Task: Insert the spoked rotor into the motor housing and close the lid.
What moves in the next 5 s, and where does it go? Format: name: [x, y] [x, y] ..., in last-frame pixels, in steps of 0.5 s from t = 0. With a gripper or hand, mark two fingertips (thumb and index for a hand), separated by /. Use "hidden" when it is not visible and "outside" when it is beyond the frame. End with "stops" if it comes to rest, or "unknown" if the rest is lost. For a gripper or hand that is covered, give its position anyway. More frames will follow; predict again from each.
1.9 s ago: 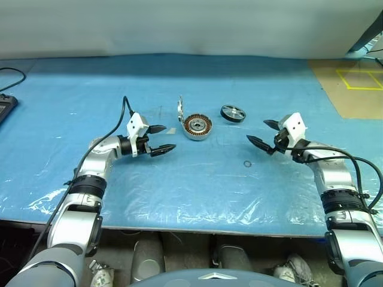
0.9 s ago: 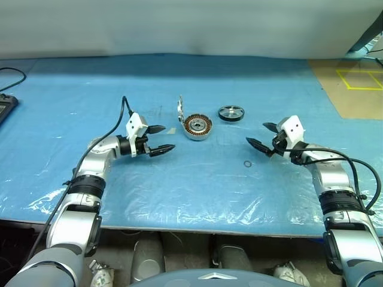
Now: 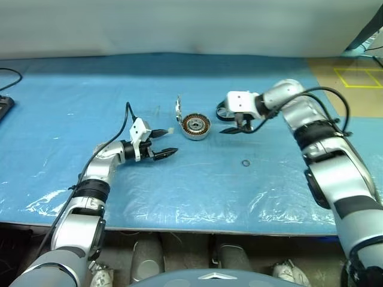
motor housing with hinged lid: [194, 125] [191, 124] [191, 124] [191, 124] [193, 124] [196, 124] [189, 132] [182, 141] [177, 149] [174, 156] [175, 156]
left gripper: [169, 132]/[178, 149] [168, 135]/[178, 153] [166, 137]/[177, 154] [165, 139]/[176, 155] [163, 138]/[175, 155] [162, 139]/[174, 156] [156, 143]/[168, 161] [150, 148]/[162, 165] [147, 149]/[159, 166] [145, 149]/[158, 166] [151, 149]/[162, 167]
right gripper: [223, 108]/[219, 132] [206, 115]/[211, 144] [200, 117]/[206, 144] [196, 119]/[202, 144] [196, 123]/[201, 141] [197, 126]/[200, 138] [186, 135]/[187, 143] [174, 144]/[173, 149] [166, 149]/[165, 154] [160, 143]/[159, 148] [210, 132]/[201, 146]

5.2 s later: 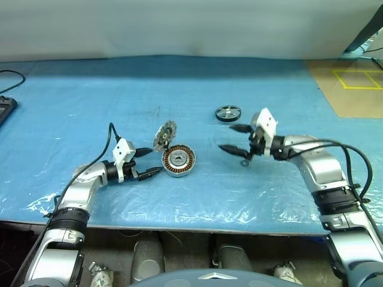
motor housing with hinged lid: [175, 155] [175, 155] [174, 155] [174, 155] [175, 154] [183, 148] [178, 152] [173, 157] stops
left gripper: [153, 149]/[163, 167] [152, 149]/[163, 167] [152, 149]/[162, 167] [151, 149]/[162, 167] [151, 149]/[162, 167] [151, 149]/[163, 167] [150, 152]/[161, 170] [148, 154]/[158, 173] [145, 156]/[155, 175] [141, 157]/[151, 176] [148, 157]/[157, 176]
right gripper: [229, 127]/[218, 146] [210, 139]/[212, 160] [188, 144]/[203, 166] [178, 154]/[199, 172] [177, 156]/[196, 172] [187, 152]/[196, 165] [181, 155]/[185, 173] [175, 157]/[174, 180] [182, 146]/[178, 168] [200, 137]/[193, 156] [236, 140]/[224, 157]

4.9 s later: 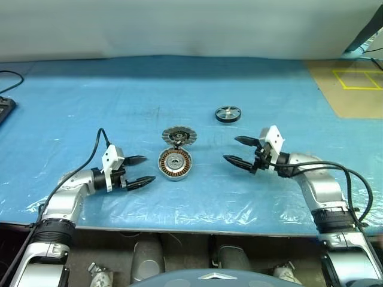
small dark ring washer: hidden [247, 164] hidden hidden hidden hidden hidden [269, 179] stops
left gripper: [147, 158]/[156, 177] [152, 153]/[161, 174] [153, 152]/[161, 172] [152, 153]/[160, 173] [151, 153]/[160, 173] [150, 154]/[159, 174] [151, 156]/[160, 175] [147, 160]/[157, 179] [146, 164]/[156, 184] [144, 165]/[154, 186] [143, 165]/[153, 185]
right gripper: [234, 138]/[223, 156] [245, 146]/[232, 162] [252, 147]/[238, 162] [255, 148]/[240, 162] [252, 147]/[237, 162] [250, 149]/[236, 165] [255, 151]/[240, 168] [272, 161]/[256, 179] [264, 161]/[247, 175] [265, 164]/[246, 177] [264, 165]/[244, 176]
human hand: outside [272, 196]/[253, 176] [279, 198]/[257, 177] [290, 200]/[265, 181] [309, 205]/[285, 188] [353, 224]/[336, 200] outside outside outside outside outside

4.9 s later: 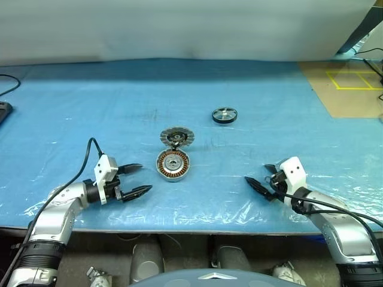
small dark ring washer: [268, 180] [268, 180] [271, 182] [271, 182] [271, 182] [258, 169] [252, 163] stops
left gripper: [143, 165]/[153, 186] [143, 163]/[153, 184] [144, 163]/[153, 184] [145, 163]/[155, 183] [146, 161]/[155, 181] [148, 159]/[157, 179] stops
right gripper: [264, 165]/[244, 176] [263, 164]/[242, 175] [271, 166]/[250, 176] [271, 168]/[251, 177] [271, 167]/[251, 177] [268, 143]/[246, 152] [265, 136]/[243, 146] [262, 149]/[241, 158] [263, 154]/[243, 164] [263, 157]/[243, 166] [262, 160]/[246, 167]
human hand: outside outside outside outside [308, 229]/[285, 202] [284, 207]/[264, 182] [277, 199]/[259, 175] outside outside outside outside

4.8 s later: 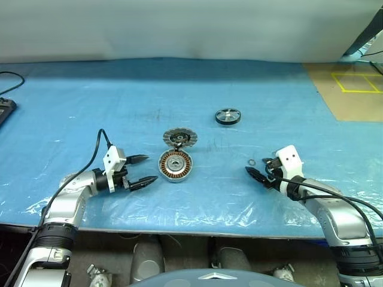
small dark ring washer: [252, 163] [250, 163] [250, 163] [250, 163] [249, 162] [248, 162] [248, 162] [247, 162] [234, 164] [206, 160] [184, 161]
right gripper: [262, 160]/[245, 167] [262, 160]/[249, 166] [262, 160]/[252, 166] [262, 160]/[252, 166] [260, 160]/[251, 166] [255, 159]/[246, 166] [250, 154]/[242, 161] [247, 158]/[243, 163] [233, 160]/[231, 167] [204, 156]/[203, 164] [182, 156]/[182, 165]

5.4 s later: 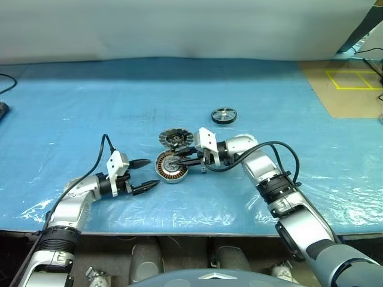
right gripper: [173, 154]/[175, 163] [169, 157]/[170, 165] [168, 159]/[169, 167] [168, 155]/[168, 171] [168, 150]/[167, 177] [168, 154]/[168, 174] [168, 161]/[168, 167] stops

